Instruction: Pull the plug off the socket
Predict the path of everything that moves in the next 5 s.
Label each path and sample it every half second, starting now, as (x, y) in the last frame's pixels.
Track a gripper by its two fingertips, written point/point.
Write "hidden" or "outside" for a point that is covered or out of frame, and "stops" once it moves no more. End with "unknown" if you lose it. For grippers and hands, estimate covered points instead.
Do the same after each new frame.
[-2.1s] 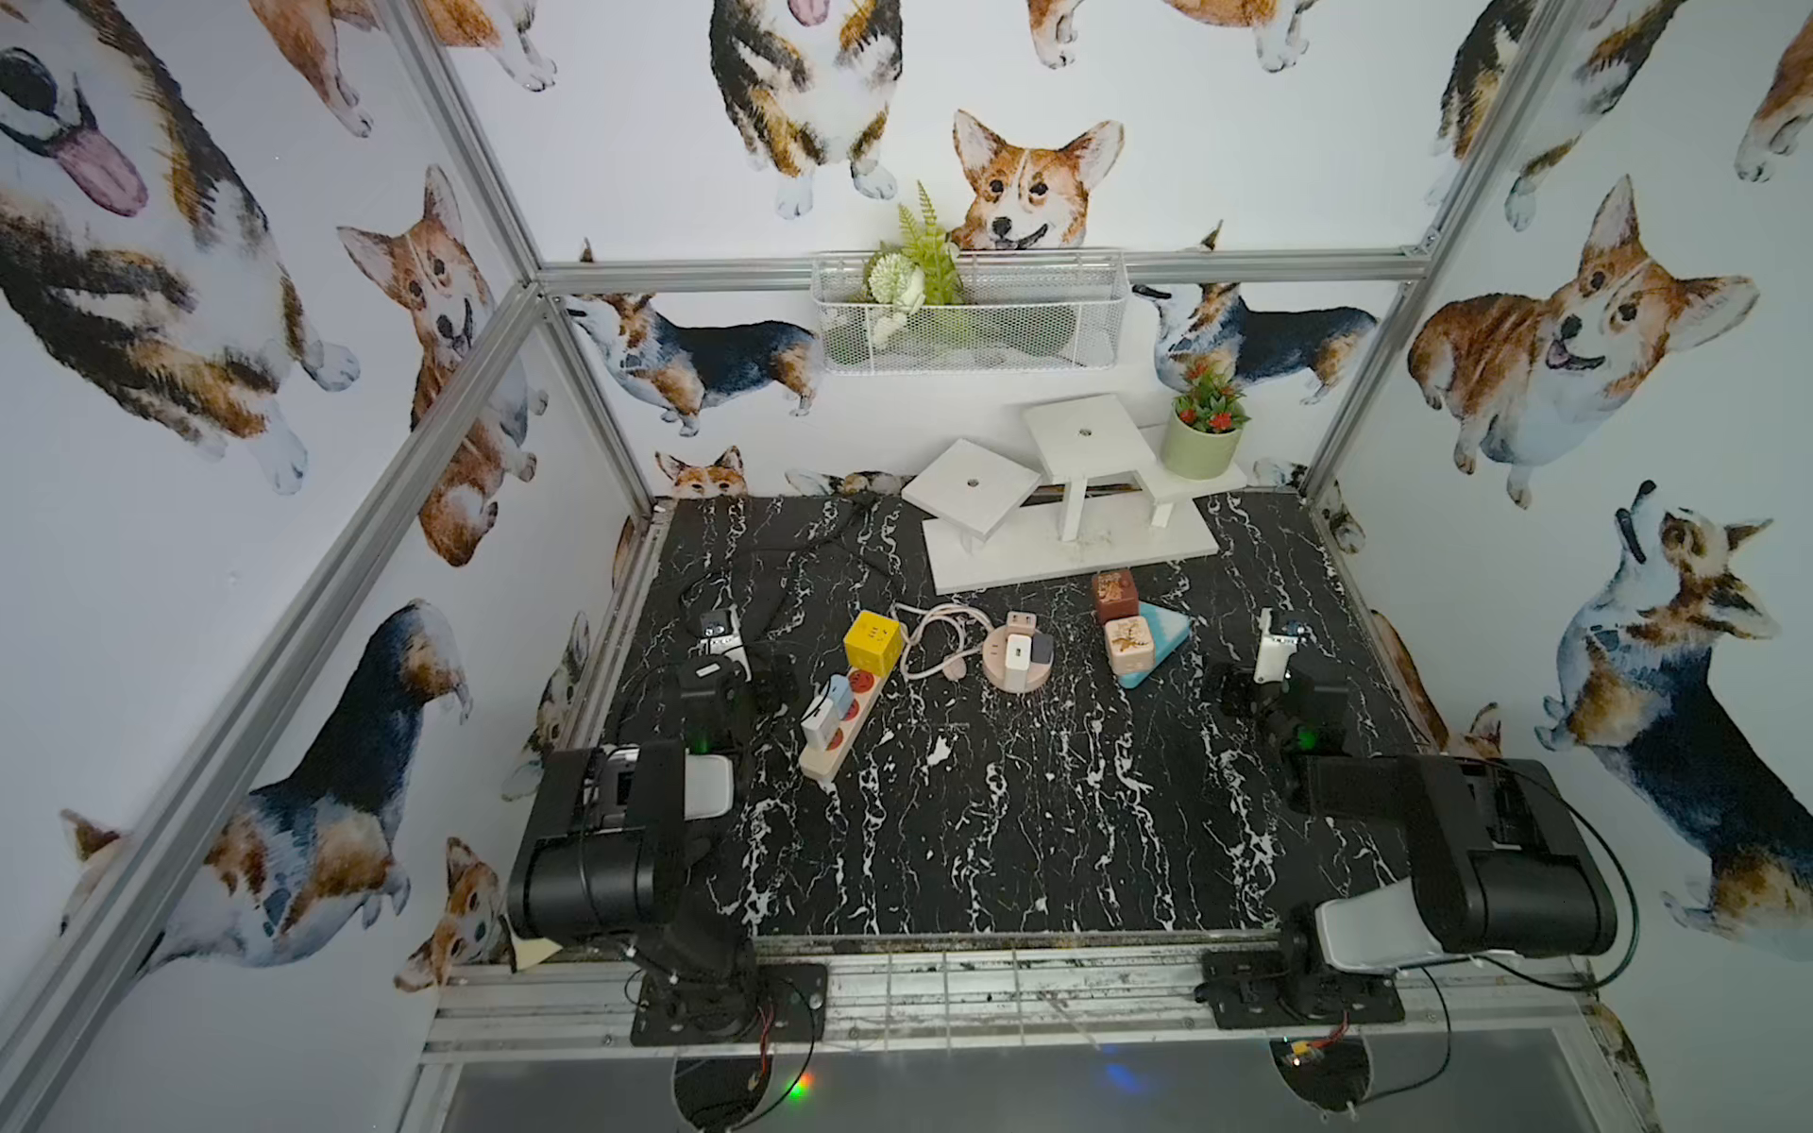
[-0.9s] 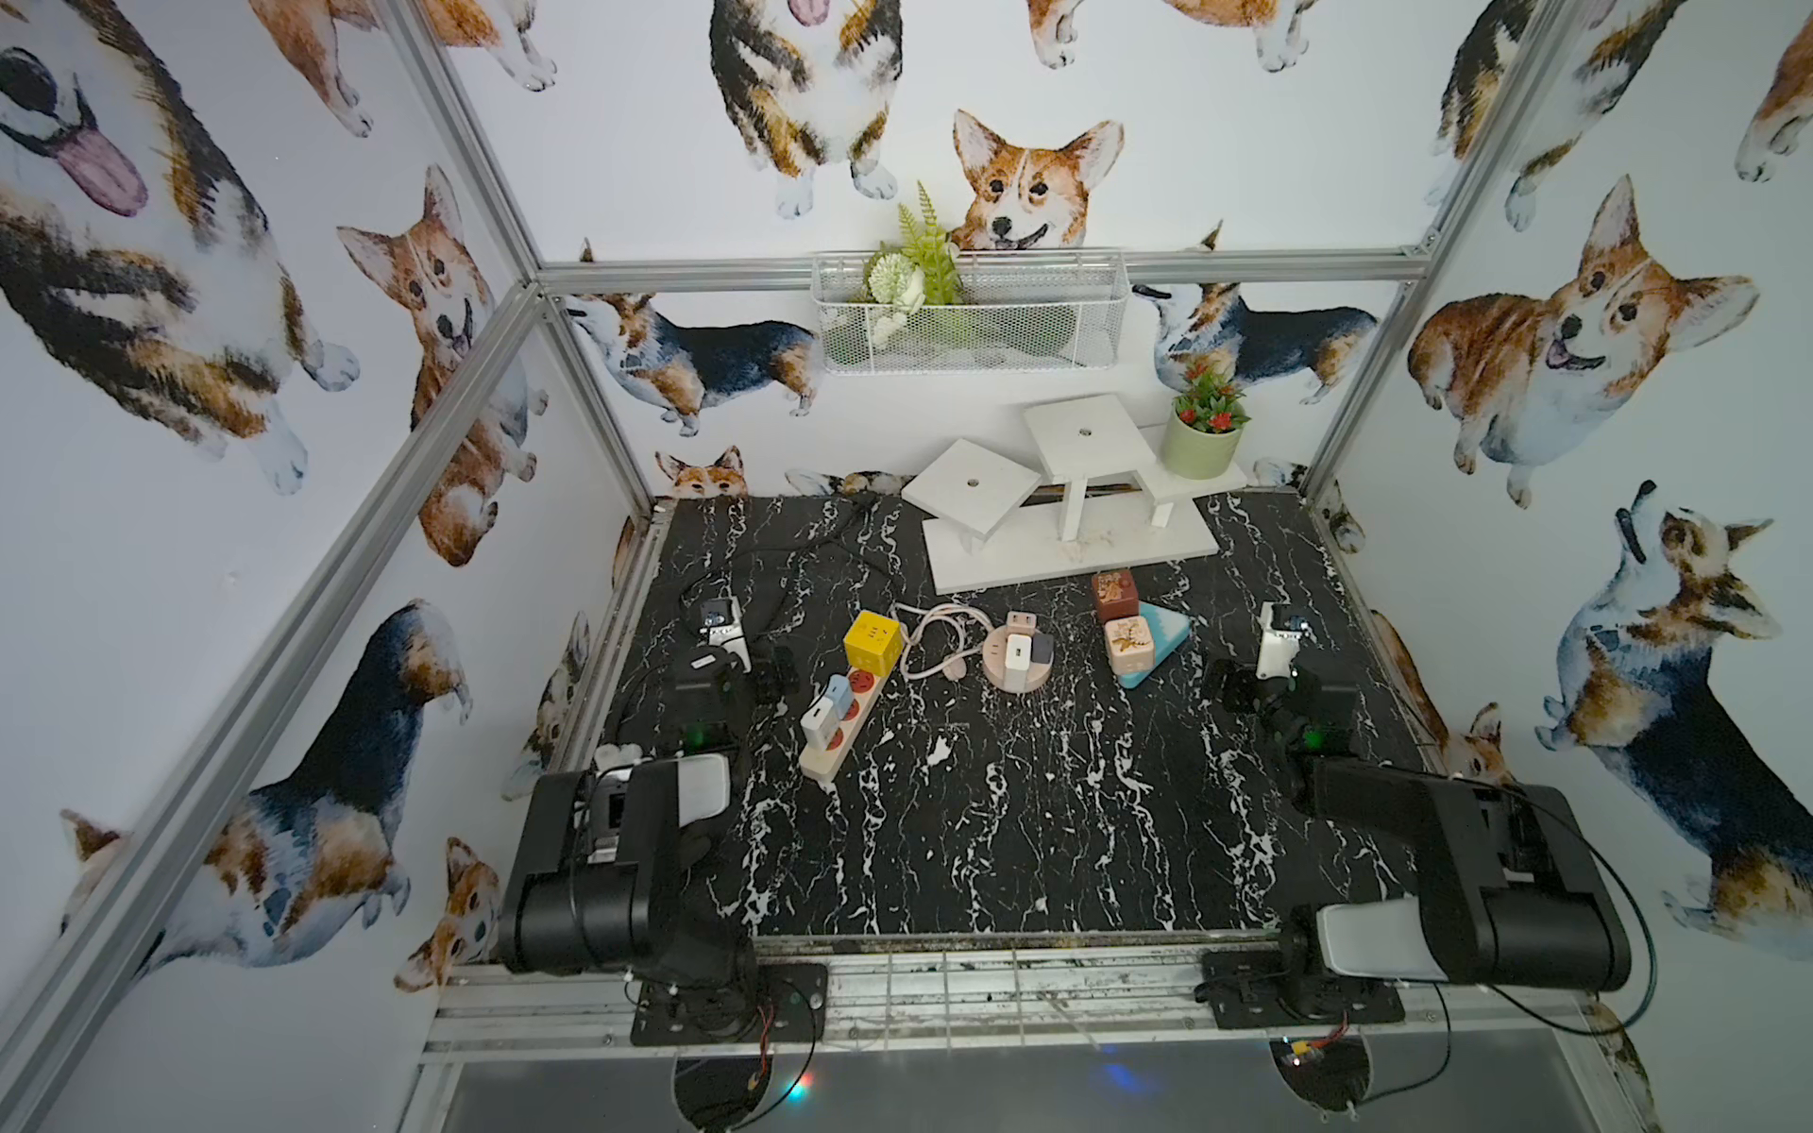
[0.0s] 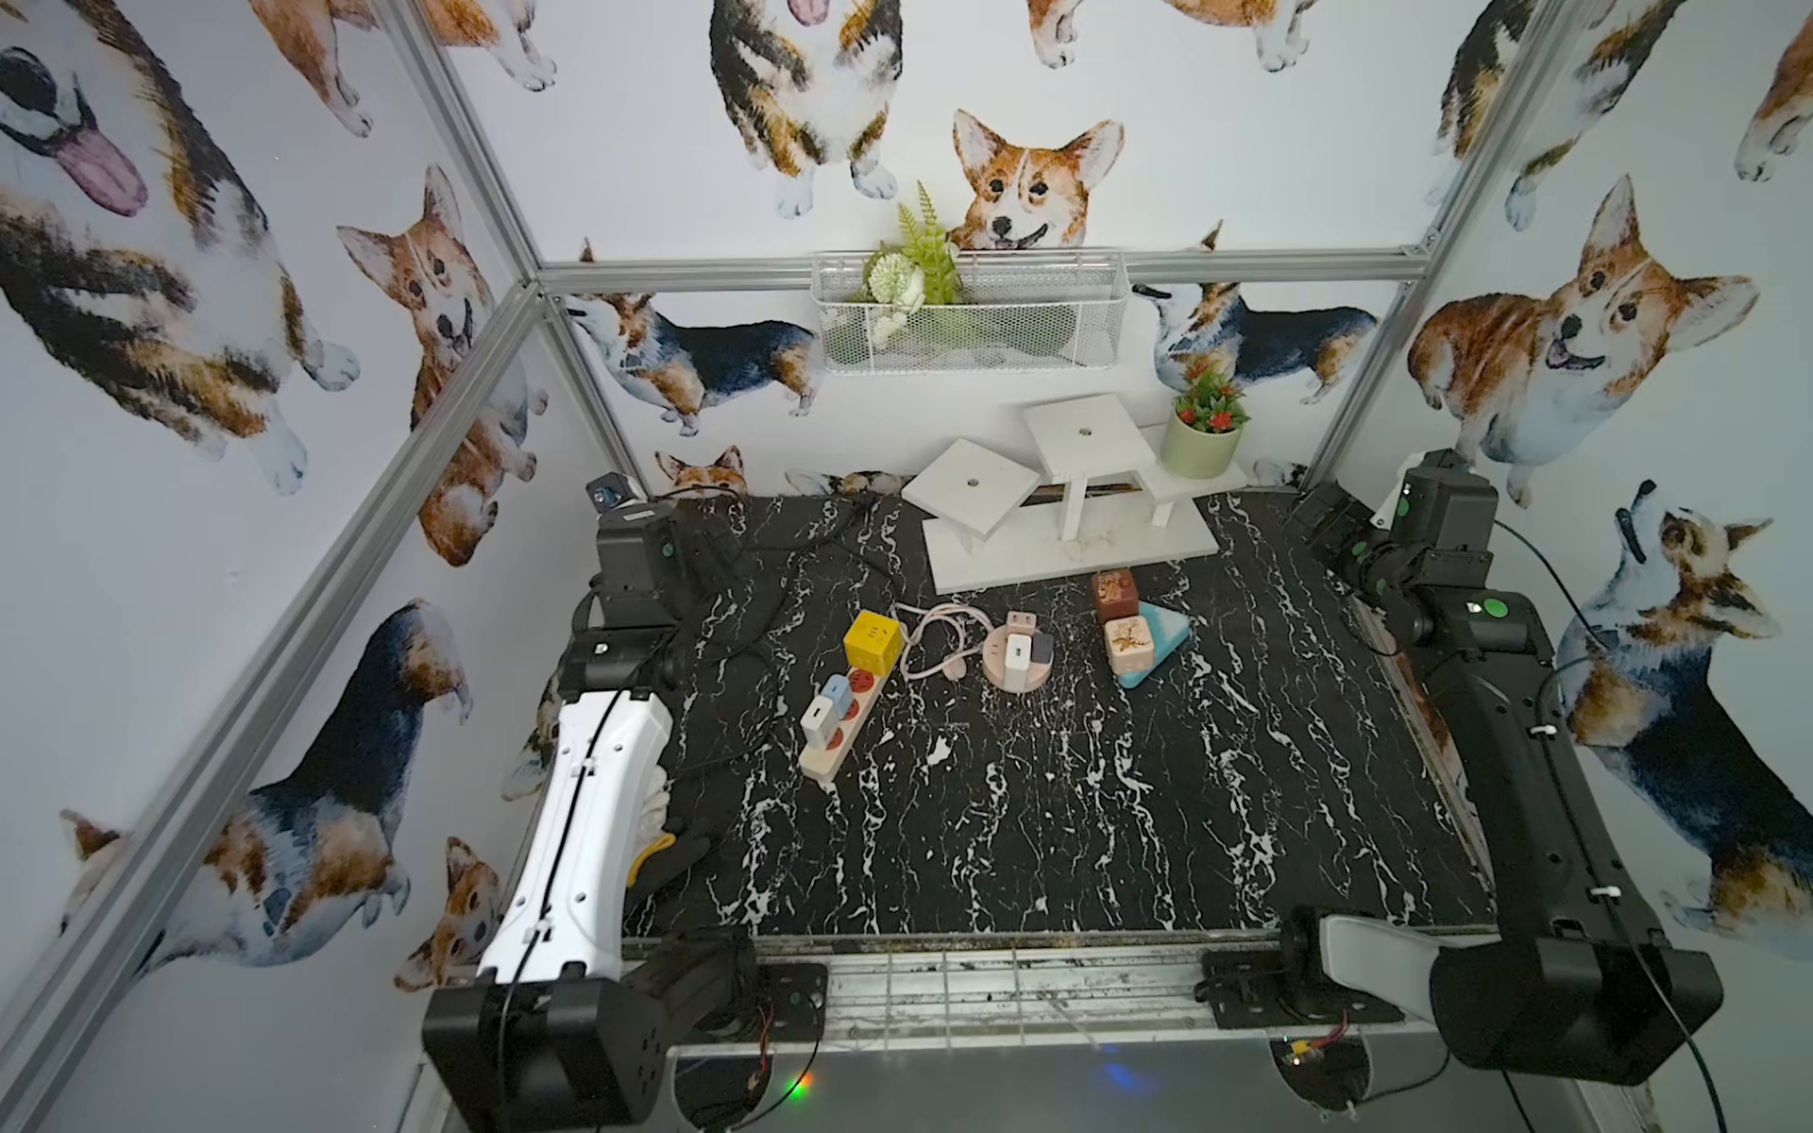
beige power strip with red sockets: (853, 702) (853, 702) (853, 702) (853, 702) (858, 694) (874, 680) (885, 672) (892, 669) (890, 672) (896, 673) (916, 669)
light blue plug: (839, 694) (839, 694) (839, 694) hidden hidden hidden hidden hidden (861, 672) (863, 678) (888, 682)
white square plug: (821, 717) (821, 717) (821, 717) (823, 717) (834, 715) (852, 709) (865, 703) (871, 701) (863, 706) (858, 706) (845, 695)
left gripper: (725, 575)/(697, 552) (785, 663)/(768, 622) (828, 721)/(830, 681) (827, 725)/(839, 695) (839, 719)/(850, 694) (854, 706)/(860, 686) (864, 701)/(870, 682) (869, 698)/(874, 681) (862, 706)/(869, 689) (853, 709)/(861, 692) (839, 698)/(848, 681)
right gripper: (1300, 527)/(1320, 493) (1193, 626)/(1212, 582) (1119, 669)/(1132, 617) (1109, 668)/(1109, 622) (1056, 667)/(1056, 624) (947, 687)/(950, 645) (900, 719)/(907, 679) (887, 734)/(899, 701) (887, 736)/(904, 705) (893, 737)/(910, 706) (911, 742)/(925, 711)

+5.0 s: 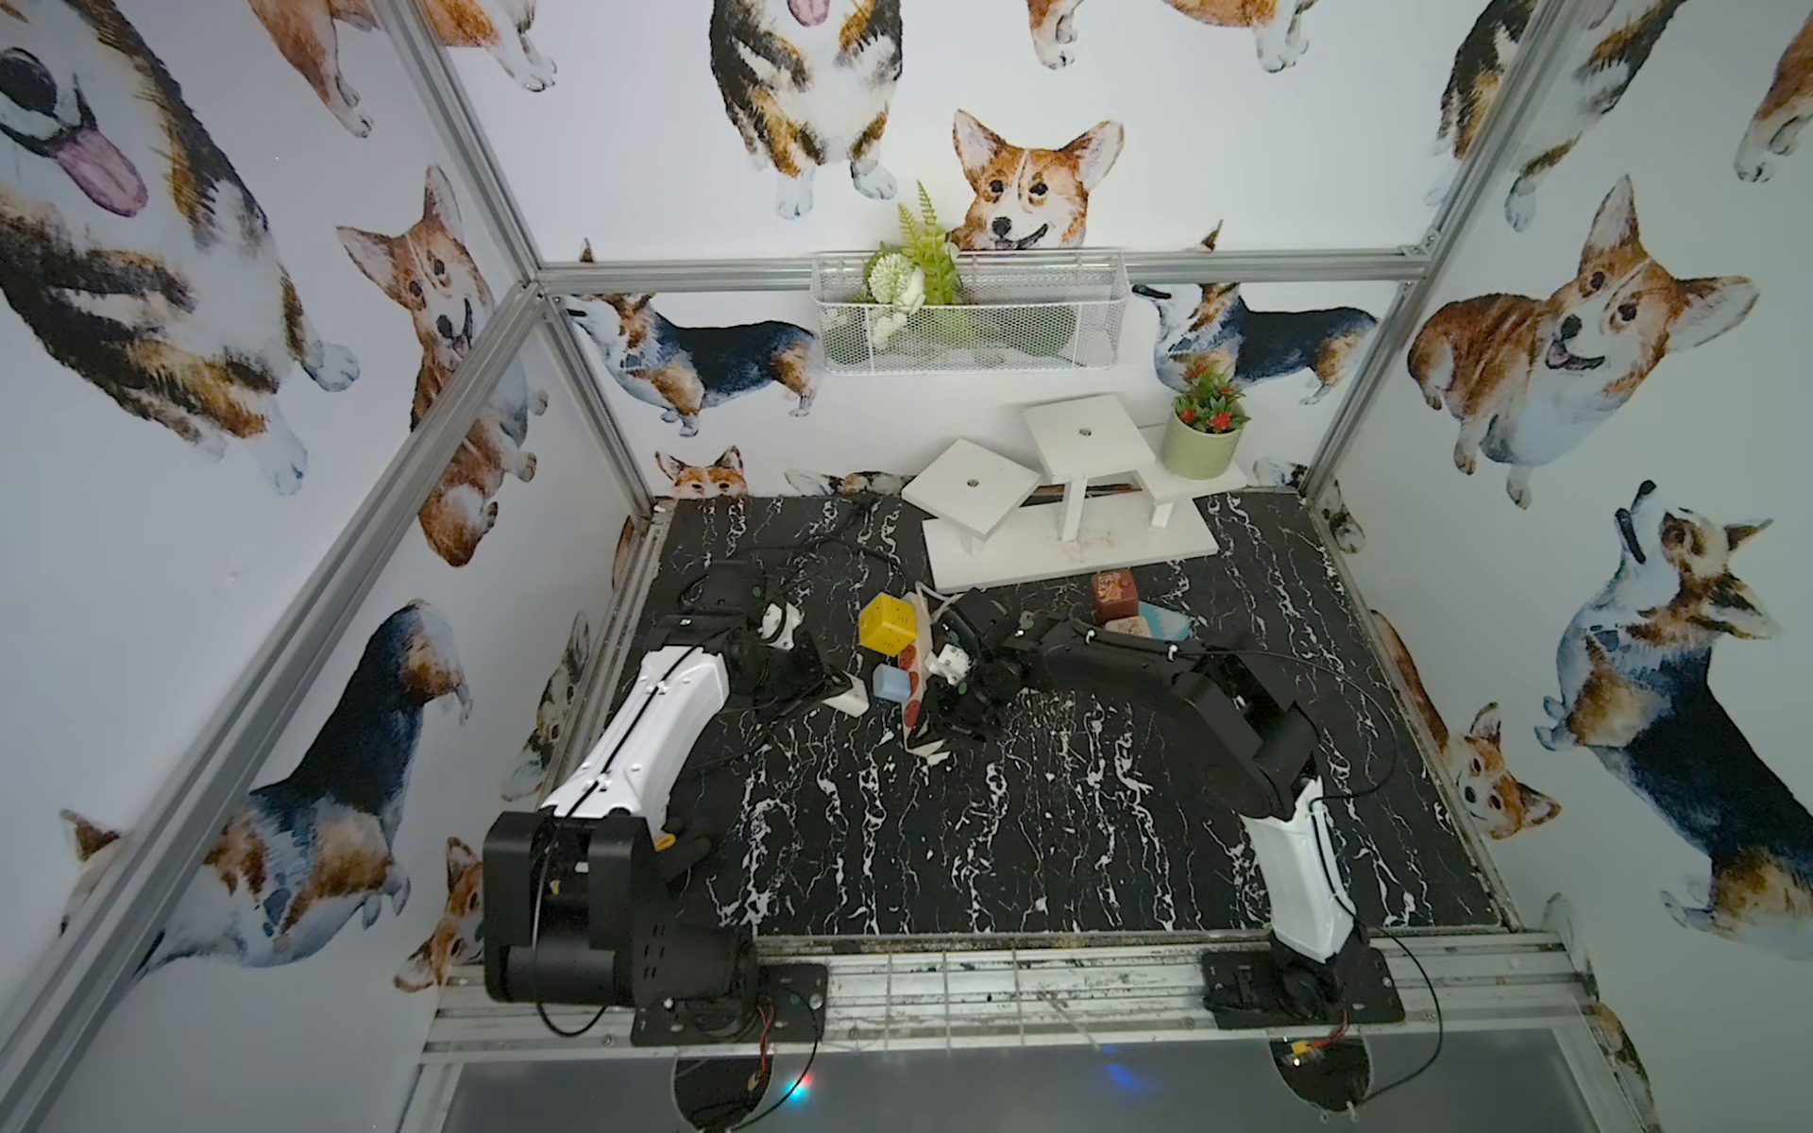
beige power strip with red sockets: (918, 668) (907, 670) (897, 669) (892, 673) (880, 681) (878, 688) stops
yellow cube adapter: (887, 626) (874, 626) (863, 623) (855, 625) (841, 635) (841, 637) (836, 640) stops
light blue plug: (889, 683) (877, 681) (866, 677) (862, 679) (852, 690) stops
white square plug: (844, 694) (839, 737) (835, 781) stops
left gripper: (839, 697)/(847, 680) (826, 737)/(837, 720) (812, 775)/(826, 752) (796, 747)/(814, 709) (811, 688)/(820, 658) (828, 689)/(839, 661) (836, 697)/(847, 674) stops
right gripper: (912, 742)/(926, 711) (900, 740)/(915, 710) (889, 734)/(906, 705) (885, 735)/(902, 707) (878, 744)/(895, 715) (875, 751)/(892, 719) (869, 749)/(890, 719) (862, 720)/(895, 709) stops

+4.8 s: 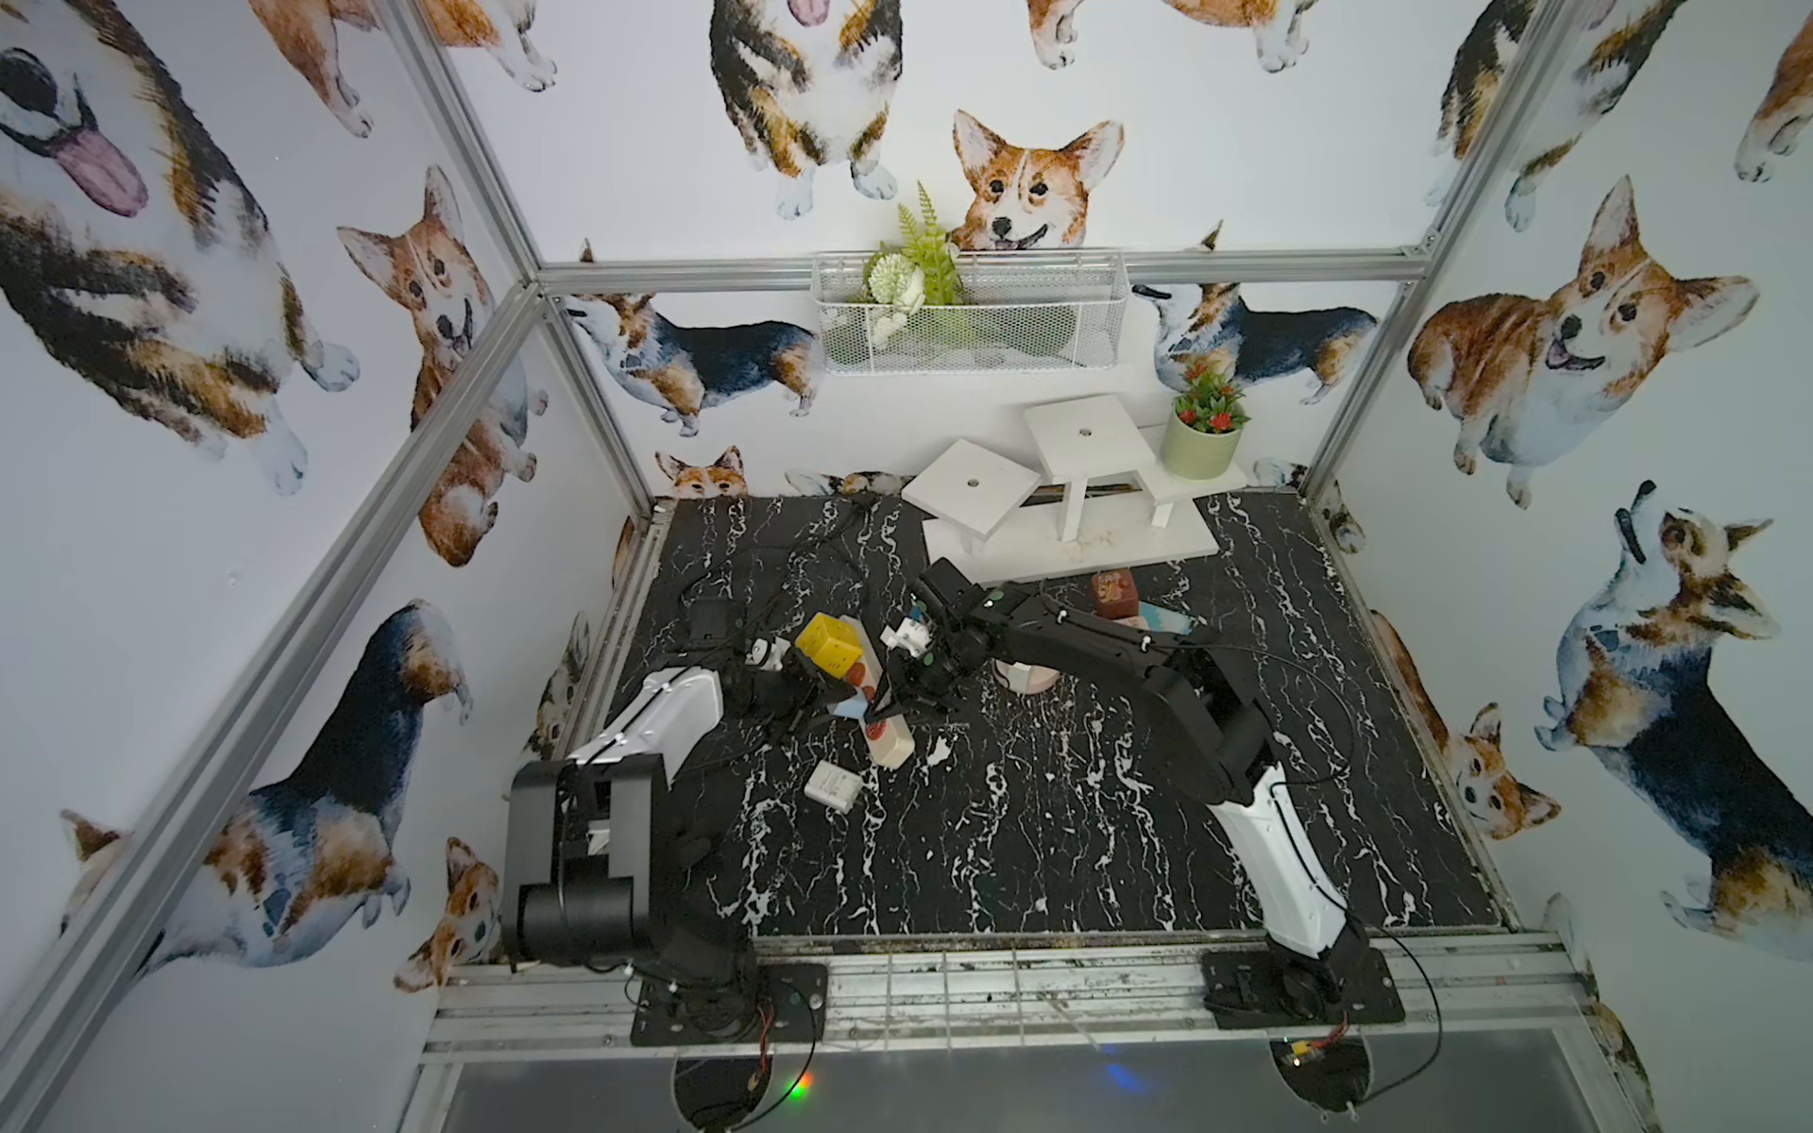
yellow cube adapter: (827, 646) (821, 637) (821, 640) (821, 640) (871, 648) (859, 639) (852, 637) (847, 640) (837, 653) stops
light blue plug: (847, 702) (836, 697) (836, 697) (838, 697) (836, 685) (809, 702) (808, 718) stops
left gripper: (836, 708)/(850, 691) (830, 700)/(844, 683) (830, 700)/(844, 683) (833, 700)/(847, 683) (828, 687)/(842, 670) (798, 705)/(812, 688) (786, 710)/(807, 686) (771, 660)/(790, 629) (804, 658)/(827, 622) (805, 660)/(837, 629) (811, 658)/(843, 627)

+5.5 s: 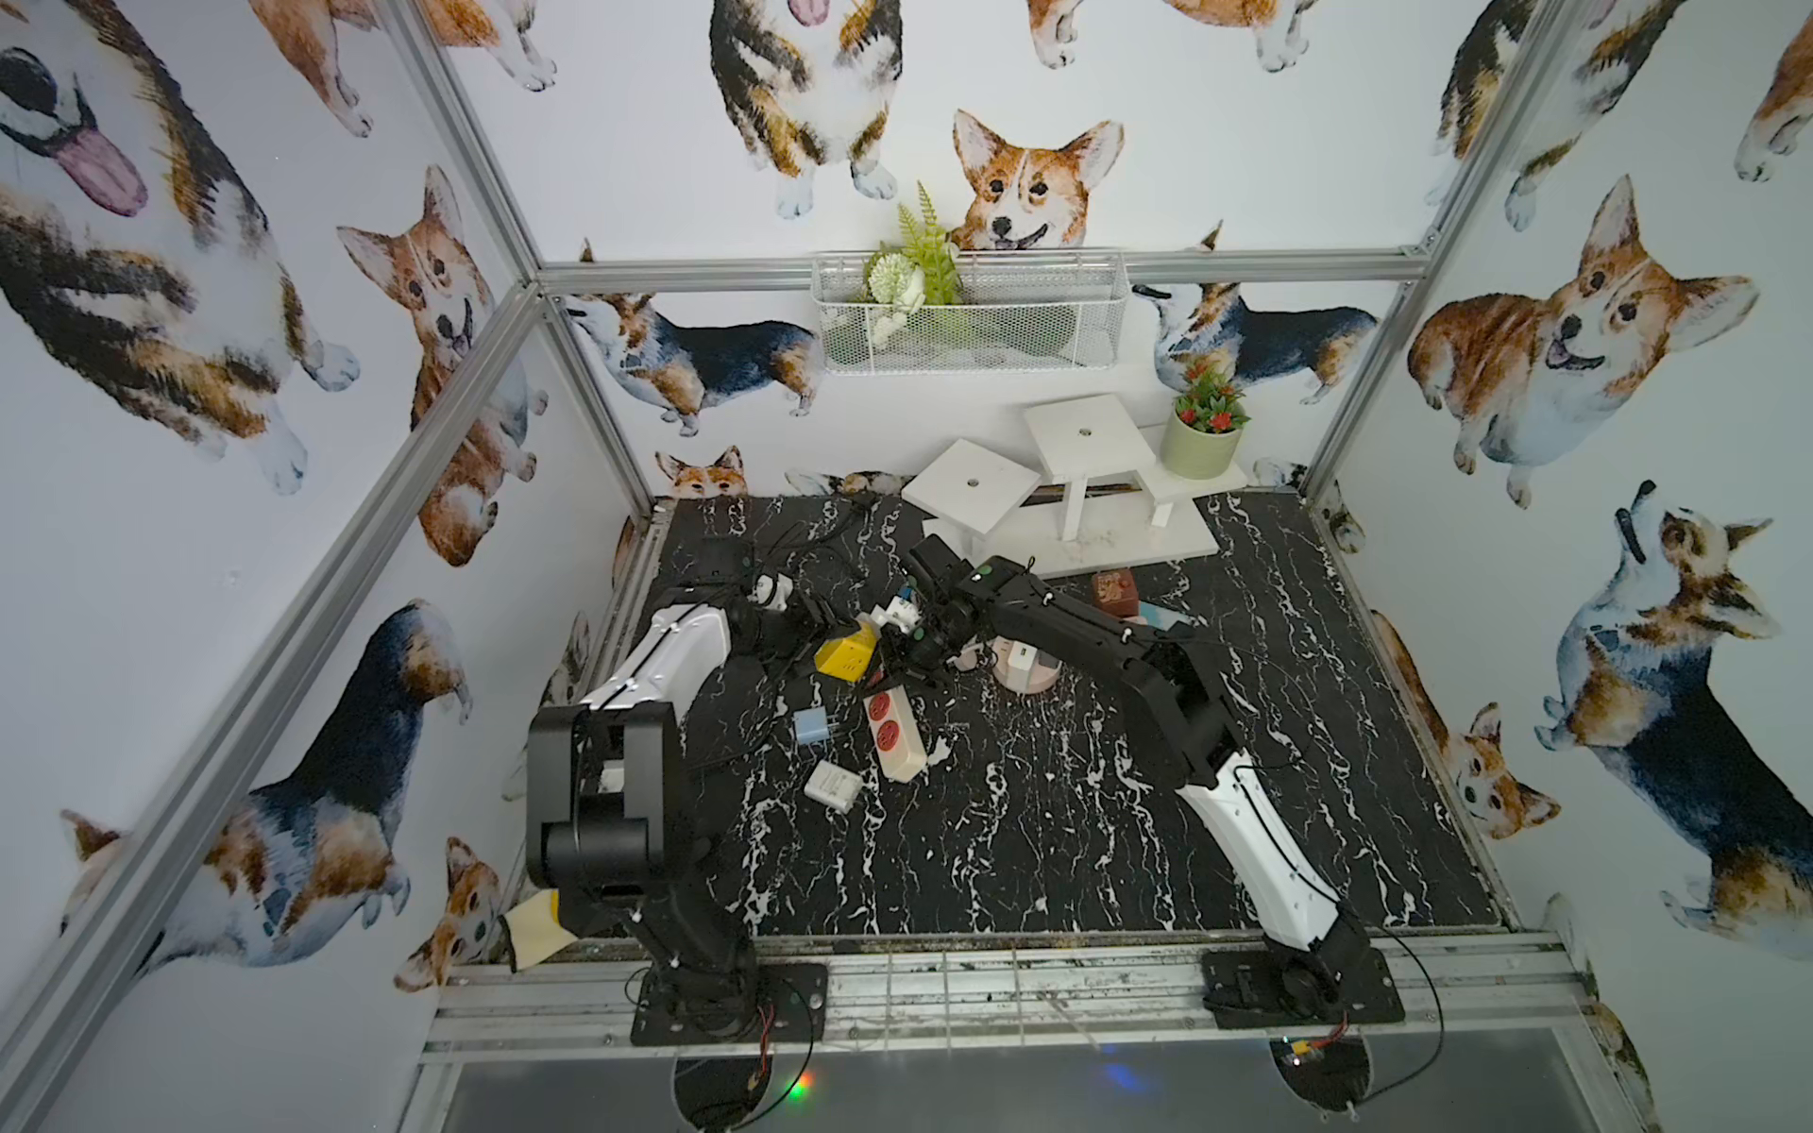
yellow cube adapter: (844, 651) (844, 649) (842, 651) (814, 624) (811, 633) (827, 615) (825, 616) (817, 621) (799, 637) stops
left gripper: (816, 657)/(850, 626) (813, 655)/(850, 623) (811, 654)/(847, 623) (786, 632)/(822, 601) (780, 639)/(820, 605) (796, 626)/(835, 592) (794, 626)/(832, 592) (787, 629)/(829, 590) (829, 631)/(868, 597) (985, 664)/(1007, 635) (1023, 676)/(1043, 648)
right gripper: (864, 691)/(901, 680) (866, 691)/(903, 680) (886, 703)/(923, 692) (870, 695)/(907, 689) (882, 680)/(915, 673) (932, 641)/(961, 655) (980, 647)/(1011, 658) (1026, 647)/(1059, 657) (1106, 630)/(1131, 654) (1120, 652)/(1140, 684) (1119, 657)/(1137, 693)

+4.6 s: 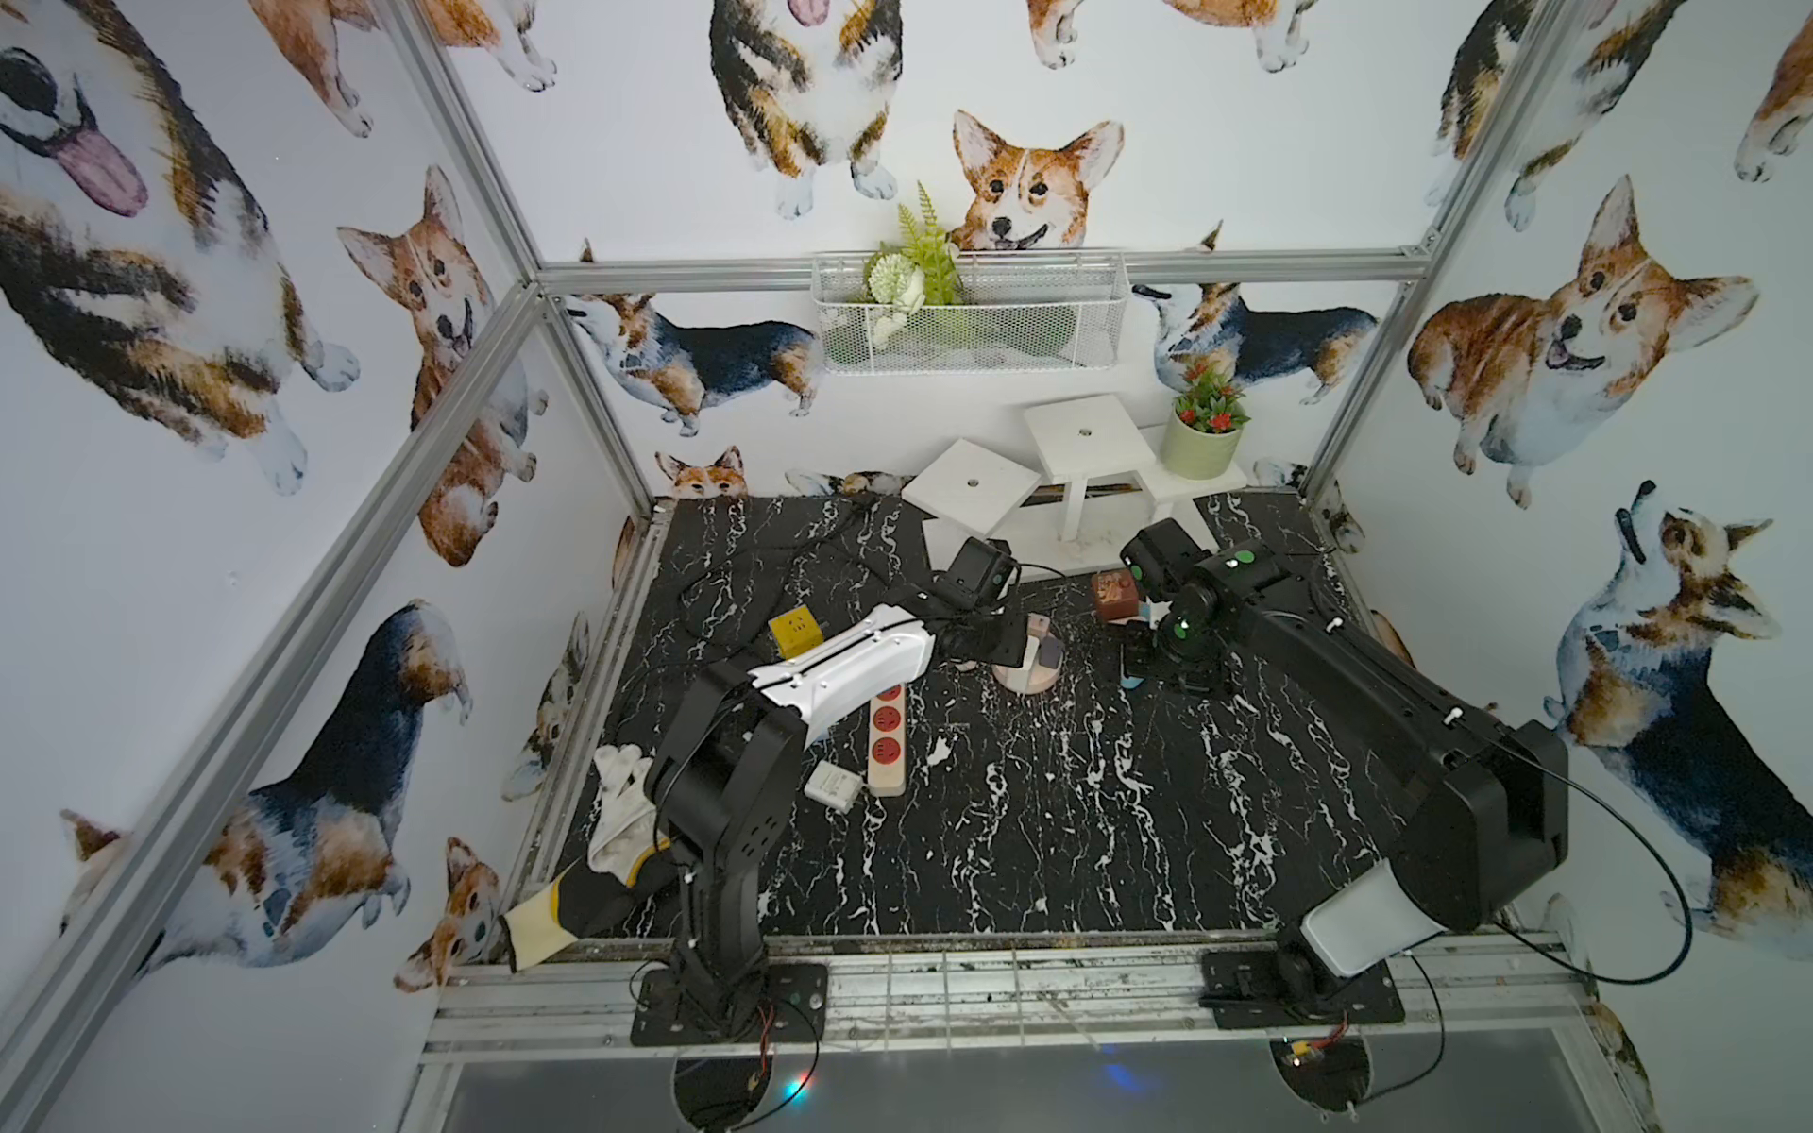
round pink socket: (1025, 660) (1025, 660) (1025, 663) (1019, 684) (1013, 707) (1011, 717) (1010, 718) (1007, 715) (1012, 723) stops
dark grey plug: (1048, 654) (1048, 654) (1048, 654) (1041, 669) (1034, 685) (1034, 691) (1033, 691) (1029, 689) (1035, 693) stops
small pink plug: (1034, 626) (1034, 626) (1034, 626) (1023, 645) (1014, 660) hidden hidden hidden hidden hidden hidden
left gripper: (1006, 668)/(1025, 640) (1025, 677)/(1045, 649) (1017, 683)/(1037, 657) (1007, 699)/(1025, 675) (999, 714)/(1017, 691) stops
right gripper: (1122, 654)/(1142, 688) (1119, 657)/(1136, 694) (1116, 663)/(1136, 697) (1096, 697)/(1116, 730) (1059, 722)/(1080, 754) (1028, 712)/(1053, 745) (1027, 713)/(1049, 744) (1024, 712)/(1044, 740) (1032, 718)/(1052, 746) stops

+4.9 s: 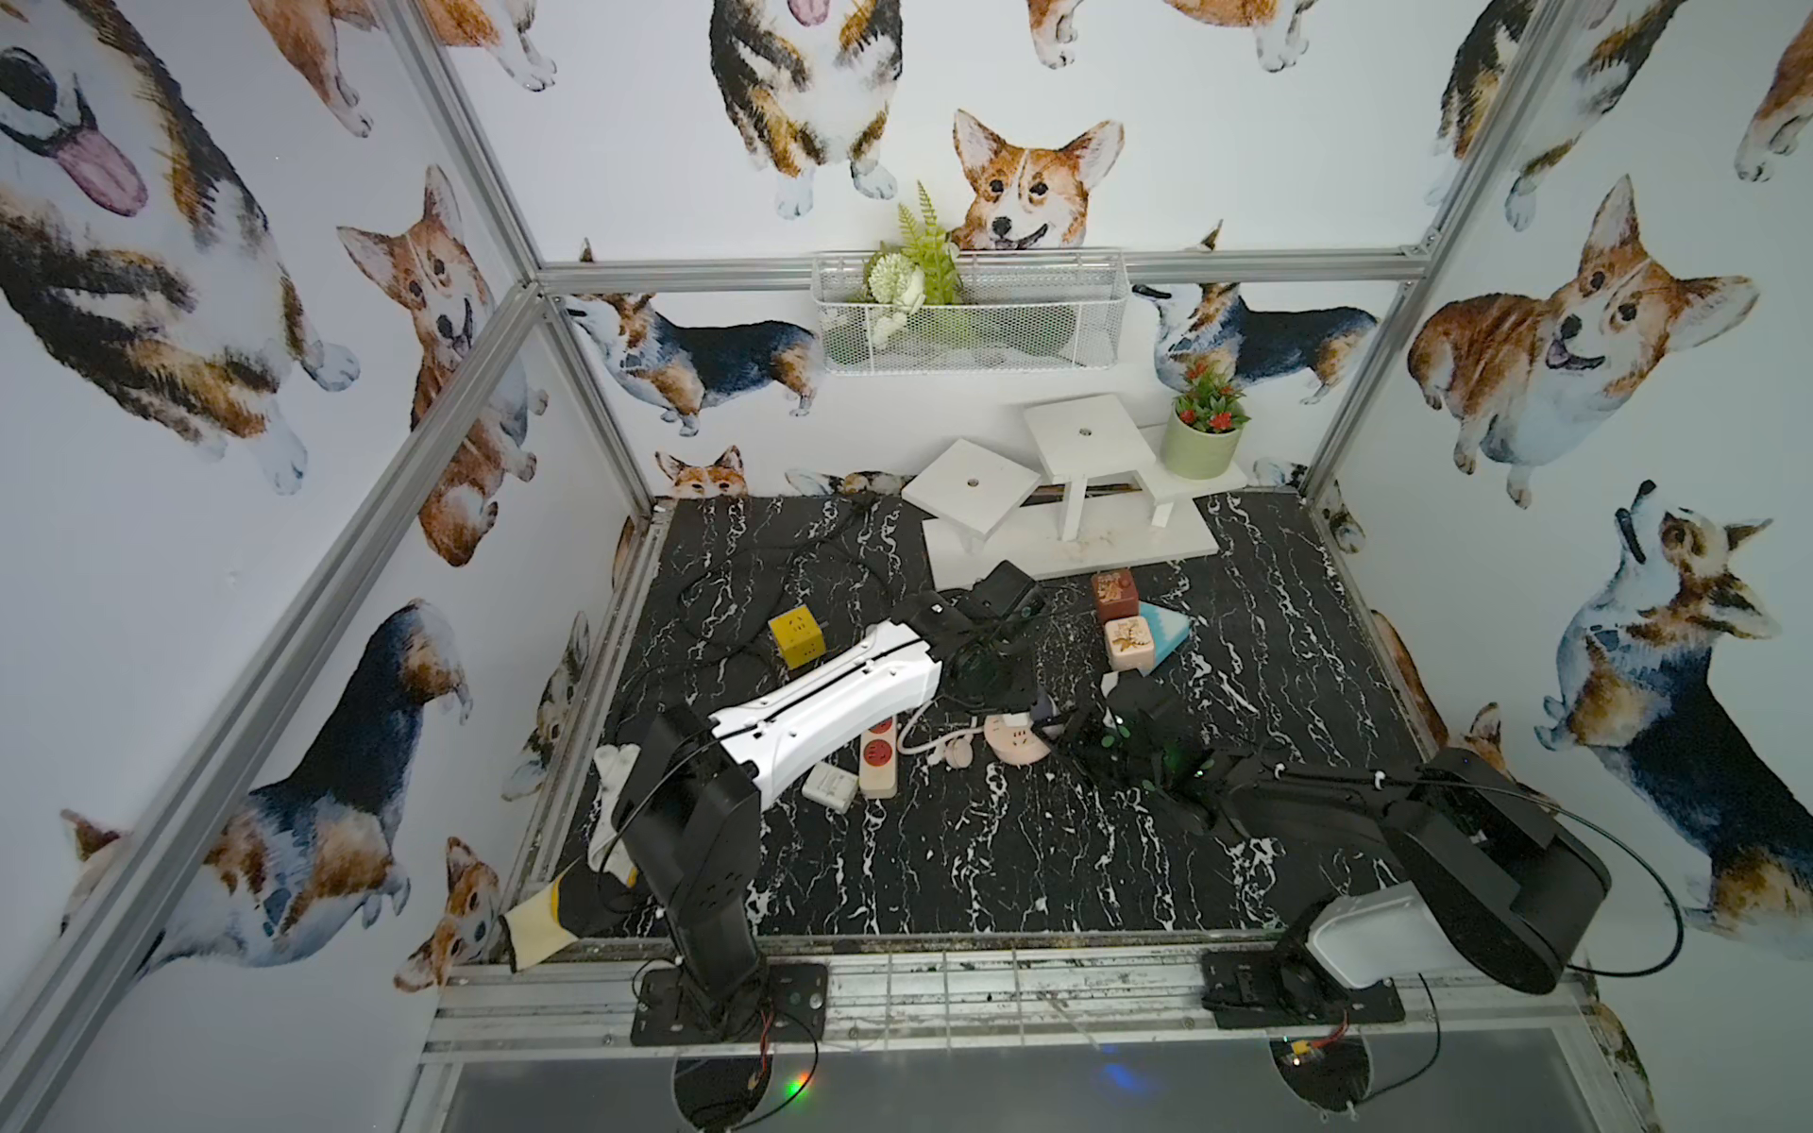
white charger plug: hidden (974, 776) (990, 798) (992, 819) (977, 797) (972, 795) (972, 796) stops
left gripper: (1003, 708)/(1025, 694) (970, 757)/(995, 740) (969, 796)/(997, 781) (960, 816)/(1000, 799) (946, 776)/(988, 759) (961, 745)/(997, 726) (977, 701)/(1016, 681) (980, 700)/(1018, 683) (980, 711)/(1016, 699) (980, 717)/(1014, 708) (978, 702)/(1010, 692)

